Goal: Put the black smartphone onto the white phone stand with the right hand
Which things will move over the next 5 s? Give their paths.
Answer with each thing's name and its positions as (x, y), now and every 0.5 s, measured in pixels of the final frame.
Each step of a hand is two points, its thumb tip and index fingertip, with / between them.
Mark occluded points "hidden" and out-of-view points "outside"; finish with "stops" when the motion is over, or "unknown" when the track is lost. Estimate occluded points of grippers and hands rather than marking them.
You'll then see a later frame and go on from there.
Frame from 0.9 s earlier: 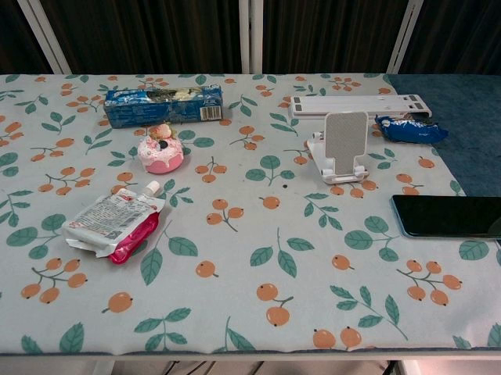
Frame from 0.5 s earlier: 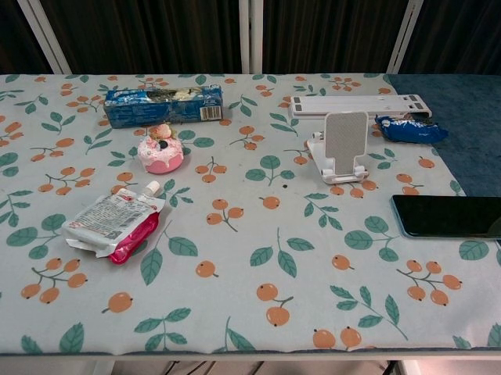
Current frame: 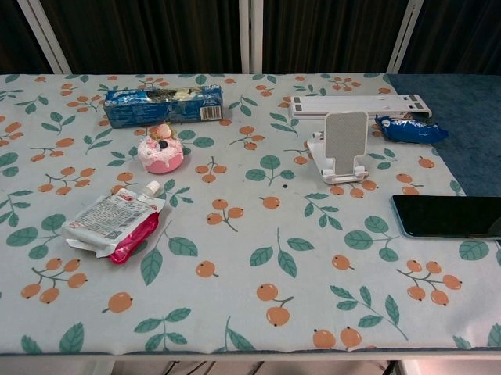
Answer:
black smartphone: (458, 216) (458, 216) (458, 216) (458, 216) (458, 216) (458, 216) (461, 197) (477, 130) (464, 61) (418, 66) (387, 77)
right robot hand: outside (499, 247)/(452, 159) (476, 251)/(427, 166) (463, 247)/(427, 167) (467, 242)/(436, 166) (467, 242)/(435, 166) (470, 225)/(445, 156) (489, 156)/(460, 94) (494, 71)/(440, 27) (454, 43)/(393, 6) (419, 52)/(350, 26)

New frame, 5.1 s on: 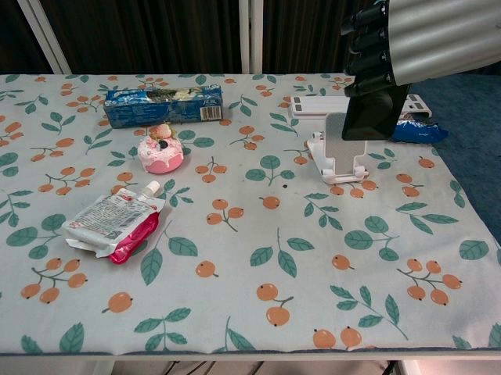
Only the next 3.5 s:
black smartphone: (381, 78) (363, 95) (357, 108) (354, 116) stops
right robot hand: (413, 55)/(341, 31) (393, 73)/(320, 57) (385, 86)/(314, 72) (382, 95)/(311, 79) (383, 97)/(308, 84) (384, 97)/(304, 84) (399, 91)/(295, 81) (403, 67)/(294, 6)

